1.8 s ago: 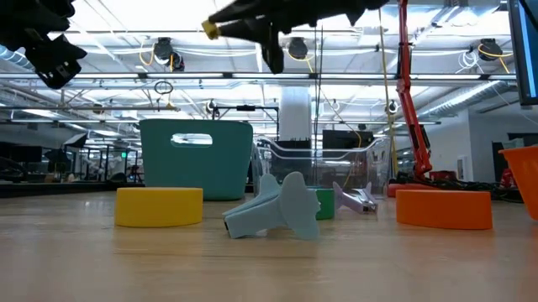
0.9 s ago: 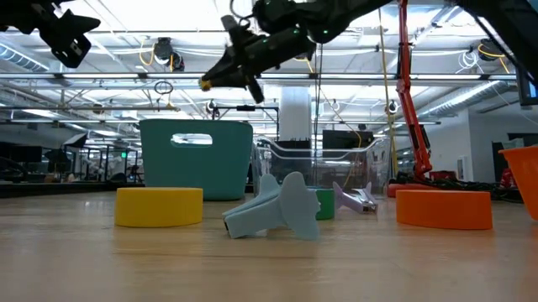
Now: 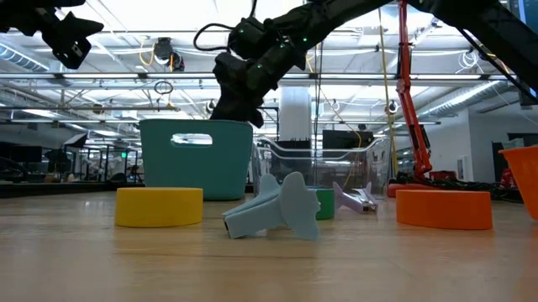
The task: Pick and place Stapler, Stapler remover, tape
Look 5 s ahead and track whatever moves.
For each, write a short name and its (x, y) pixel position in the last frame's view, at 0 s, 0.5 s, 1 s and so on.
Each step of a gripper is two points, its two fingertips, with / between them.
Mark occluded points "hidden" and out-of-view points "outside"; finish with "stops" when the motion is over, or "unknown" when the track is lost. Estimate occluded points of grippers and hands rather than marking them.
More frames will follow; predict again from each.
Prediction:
robot's left gripper: (102, 27)/(84, 3) (103, 29)/(86, 6) (104, 29)/(87, 6) (102, 33)/(86, 10) (102, 33)/(86, 10) (103, 31)/(86, 8) (102, 32)/(85, 7) (102, 32)/(85, 7) (102, 34)/(87, 9) (109, 40)/(98, 18) (110, 40)/(98, 18)
robot's right gripper: (209, 124)/(211, 126) (217, 131)/(218, 133) (218, 148)/(219, 150) (215, 145)/(218, 150) (214, 143)/(218, 149) (216, 56)/(219, 62) (300, 46)/(300, 47) (376, 104)/(377, 107) (366, 156)/(380, 167) (355, 166)/(369, 175) (355, 182)/(370, 192)

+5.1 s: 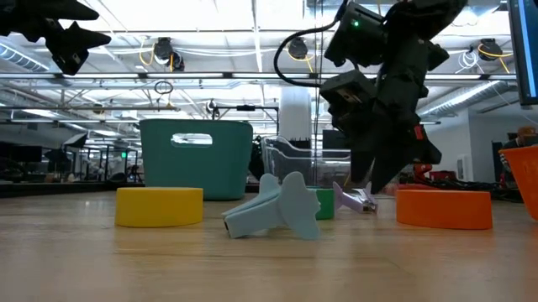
purple staple remover: (355, 199) (355, 199) (355, 199) (357, 199) (379, 167) (439, 70) hidden hidden hidden hidden hidden
robot's right gripper: (355, 182)/(370, 192) (363, 188)/(379, 198) (361, 190)/(376, 199) (359, 191)/(365, 195) (362, 191)/(362, 191) (358, 94)/(358, 94) outside outside outside outside outside

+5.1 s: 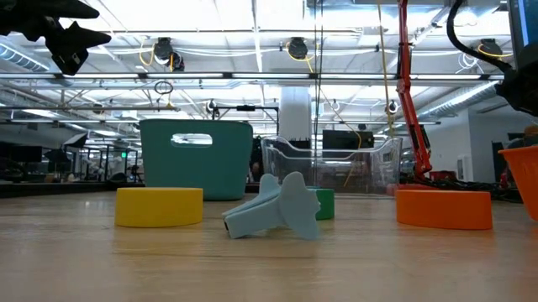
light blue staple remover: (276, 208) (276, 208) (276, 208) (276, 208) (276, 208) (276, 208) (276, 208) (276, 208) (276, 208) (278, 208) (287, 209)
robot's left gripper: (110, 39)/(98, 17) (110, 39)/(98, 16) (114, 17)/outside (116, 12)/outside (121, 30)/(111, 5) (125, 37)/(115, 13) (127, 42)/(119, 18) stops
robot's right gripper: outside (526, 29)/(530, 34) outside outside outside (298, 36)/(298, 36) (271, 102)/(270, 103) (271, 127)/(263, 137) (261, 154)/(250, 165) (278, 180)/(265, 192) (268, 185)/(257, 197)

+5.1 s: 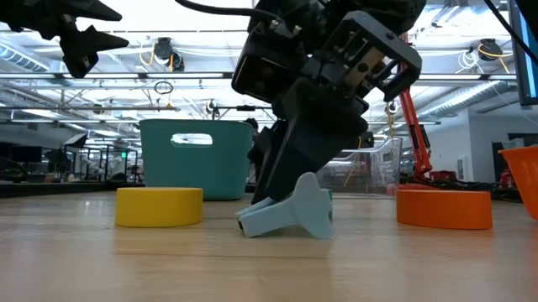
light blue staple remover: (289, 209) (289, 209) (291, 209) (278, 151) (338, 78) (478, 48) (535, 88) hidden hidden hidden hidden
robot's right gripper: (268, 186)/(258, 198) (271, 184)/(262, 195) (266, 189)/(266, 190) (264, 184)/(264, 185) (285, 50)/(285, 50) (472, 42)/(472, 42) outside outside outside outside outside

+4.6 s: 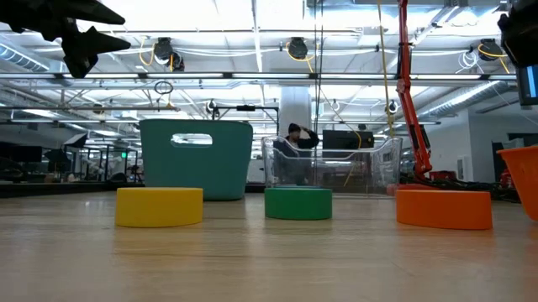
orange tape roll: (444, 209) (444, 209) (444, 209) (444, 209) (443, 208) (440, 203) (437, 198) (407, 153) hidden (304, 70) (320, 107)
robot's right gripper: outside outside (419, 72)/(418, 78) (444, 109)/(441, 113) (411, 125)/(406, 133) (426, 179)/(411, 192) (433, 212)/(421, 218) (400, 194)/(398, 196) (314, 16)/(313, 21) (295, 32)/(296, 34) (319, 114)/(321, 115)

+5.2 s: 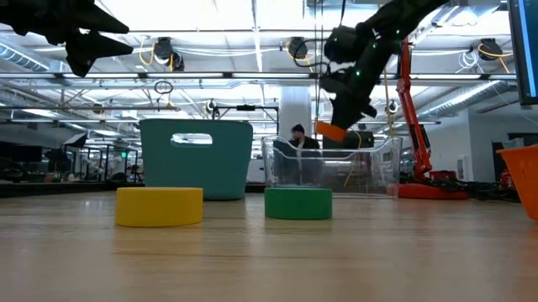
orange tape roll: (330, 131) (336, 159) (340, 161) (345, 163) (350, 165) (350, 179) (350, 189) stops
robot's right gripper: (330, 136)/(331, 137) (335, 165)/(336, 166) (333, 166)/(334, 166) (337, 167)/(338, 167) (348, 170)/(348, 170) (349, 170)/(349, 169) (342, 159)/(342, 158) (293, 42)/(292, 44) outside (286, 80)/(285, 82) (300, 144)/(290, 148)

